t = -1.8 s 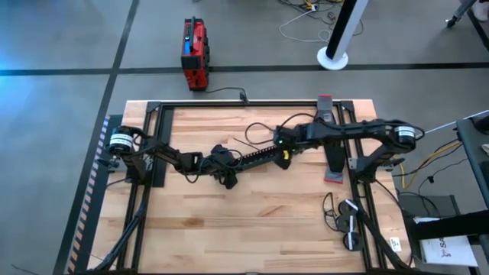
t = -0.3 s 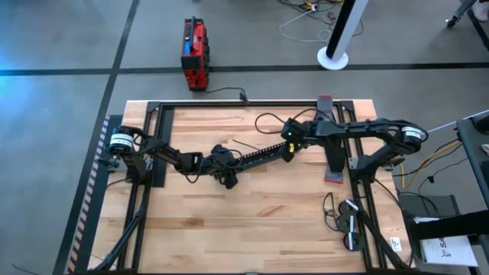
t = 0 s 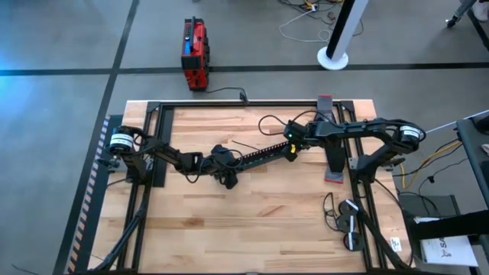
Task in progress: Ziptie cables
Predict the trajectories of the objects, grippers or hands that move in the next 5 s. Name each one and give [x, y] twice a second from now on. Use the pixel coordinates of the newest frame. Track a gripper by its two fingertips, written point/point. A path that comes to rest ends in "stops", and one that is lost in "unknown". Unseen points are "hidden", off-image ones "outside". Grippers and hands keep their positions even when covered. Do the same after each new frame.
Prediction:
flat black duct cover: [163, 147] [163, 147] [163, 147] [163, 147] [163, 147] [163, 147] [163, 147] [163, 147] [163, 147] [165, 147] [174, 147]
left gripper: [233, 175]/[228, 162] [233, 175]/[228, 162] [233, 175]/[228, 162] [233, 175]/[228, 162] [231, 176]/[226, 162] [226, 177]/[221, 162] [206, 165]/[199, 151] [190, 149]/[180, 138] [179, 144]/[165, 139] [177, 145]/[163, 140] [183, 145]/[172, 141]
right gripper: [285, 153]/[283, 149] [286, 153]/[284, 150] [287, 153]/[285, 149] [289, 153]/[287, 149] [290, 153]/[288, 146] [291, 152]/[289, 139] [282, 158]/[283, 137] [279, 160]/[281, 144] [279, 163]/[280, 149] stops

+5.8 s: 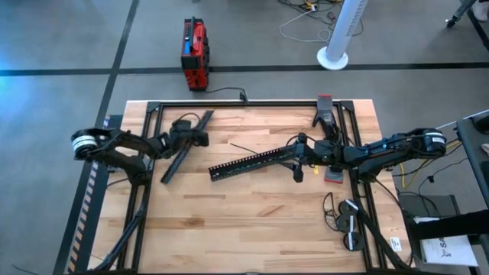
flat black duct cover: [187, 147] [196, 150] [199, 152] [200, 150] [200, 148] [200, 148] [199, 147] [201, 146] stops
left gripper: [192, 146]/[185, 142] [202, 149]/[191, 143] [206, 153]/[192, 146] [206, 154]/[192, 147] [206, 152]/[193, 146] [206, 151]/[193, 146] stops
right gripper: [278, 163]/[280, 149] [272, 167]/[275, 151] [269, 168]/[272, 152] [268, 168]/[271, 152] stops

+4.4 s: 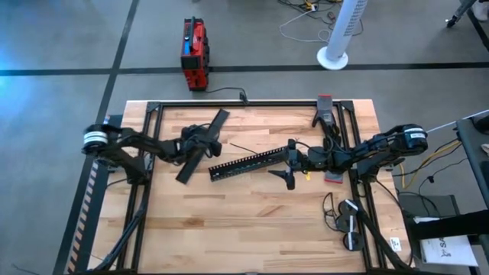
flat black duct cover: [202, 146] [203, 146] [203, 146] [204, 145] [205, 144] [208, 143] [223, 146] [240, 156] [253, 164] stops
left gripper: [208, 153]/[194, 143] [207, 152]/[195, 143] [207, 151]/[197, 143] [208, 150]/[199, 142] [210, 148]/[201, 140] [216, 145]/[208, 135] [235, 143]/[229, 132] [251, 158]/[246, 144] [264, 169]/[259, 153] stops
right gripper: [267, 171]/[270, 154] [268, 171]/[270, 155] [268, 172]/[270, 155] [267, 171]/[270, 155] [266, 170]/[268, 154] [264, 169]/[267, 153] [263, 170]/[264, 151] [265, 171]/[262, 148] [265, 171]/[260, 146] stops

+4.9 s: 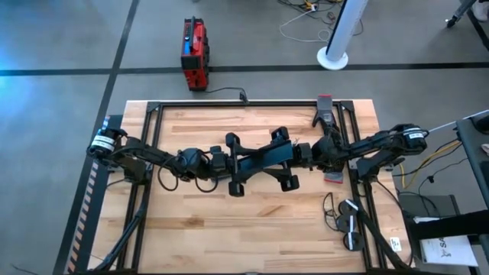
black slotted cable duct: [254, 163] [254, 163] [254, 163] [256, 161] [259, 159] [259, 158] [256, 161] [252, 165] [246, 167] [240, 168] [235, 167]
flat black duct cover: [253, 163] [255, 162] [261, 159] [265, 157] [269, 155] [271, 154] [277, 157] [281, 161] [280, 162] [281, 160] [281, 165]
left gripper: [263, 168]/[258, 151] [260, 171]/[255, 153] [253, 179]/[248, 155] [252, 173]/[248, 155] [251, 168]/[247, 154] [248, 166]/[245, 154] [243, 168]/[241, 156] [239, 171]/[238, 159] [235, 173]/[233, 161] [230, 174]/[228, 162] [226, 174]/[223, 162]
right gripper: [262, 170]/[258, 149] [263, 168]/[260, 150] [267, 165]/[263, 148] [281, 162]/[278, 145] [295, 159]/[293, 142] [299, 159]/[298, 143] [295, 162]/[292, 149] [290, 167]/[287, 154] [287, 167]/[284, 155] [287, 164]/[285, 153] [284, 171]/[282, 160]

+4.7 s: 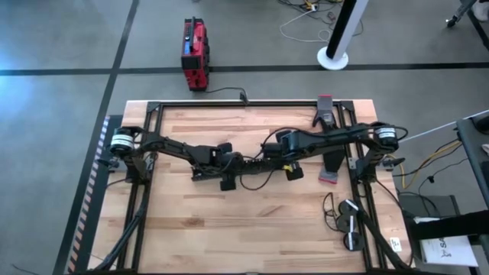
black slotted cable duct: [238, 168] [234, 166] [230, 163] [227, 161] [228, 162] [231, 164] [234, 167] [234, 167] [238, 163] [246, 160] [248, 158]
flat black duct cover: [281, 159] [281, 168] [281, 178] [281, 186] [281, 186] [287, 173] [295, 157] [296, 157] [295, 157] [303, 147] [309, 143]
black work glove with grey cuff: [332, 160] [326, 169] [320, 179] [315, 187] [315, 187] [316, 184] [317, 180] stops
black-framed safety glasses: [331, 212] [329, 216] [328, 221] stops
left gripper: [228, 175]/[225, 163] [224, 173]/[222, 161] [221, 171]/[218, 159] [219, 170]/[215, 158] [220, 171]/[216, 159] [222, 172]/[218, 160] [224, 174]/[221, 162] [223, 175]/[221, 163] [227, 172]/[224, 160] [233, 168]/[229, 153] [248, 164]/[246, 150]
right gripper: [288, 163]/[286, 153] [282, 175]/[279, 165] [275, 187]/[272, 177] [270, 196]/[266, 186] [268, 196]/[264, 186] [274, 182]/[270, 172] [280, 165]/[278, 154] [282, 166]/[280, 155] [281, 164]/[279, 154] [285, 154]/[283, 144] [289, 148]/[289, 138]

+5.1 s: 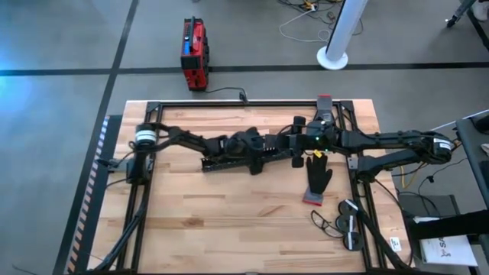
black slotted cable duct: [248, 158] [246, 159] [245, 159] [243, 162] [243, 164] [242, 166] [241, 165] [240, 164] [237, 162] [233, 161] [233, 161]
flat black duct cover: [310, 142] [311, 148] [311, 152] [308, 152] [312, 150] [317, 148] [314, 152] [309, 155] [304, 157] [300, 156] [299, 157]
left gripper: [252, 163]/[250, 149] [250, 164]/[248, 151] [247, 165]/[247, 152] [246, 168]/[245, 155] [245, 170]/[245, 157] [245, 172]/[245, 159] [244, 171]/[244, 158] [243, 170]/[243, 157] [241, 168]/[241, 155] [237, 167]/[237, 154] [237, 167]/[237, 154]
right gripper: [290, 147]/[290, 137] [291, 154]/[290, 143] [291, 159]/[290, 148] [288, 160]/[286, 149] [286, 158]/[285, 147] [284, 155]/[284, 144] [280, 157]/[280, 147] [277, 160]/[277, 150] [273, 162]/[273, 152] [270, 161]/[270, 151] [269, 162]/[269, 152]

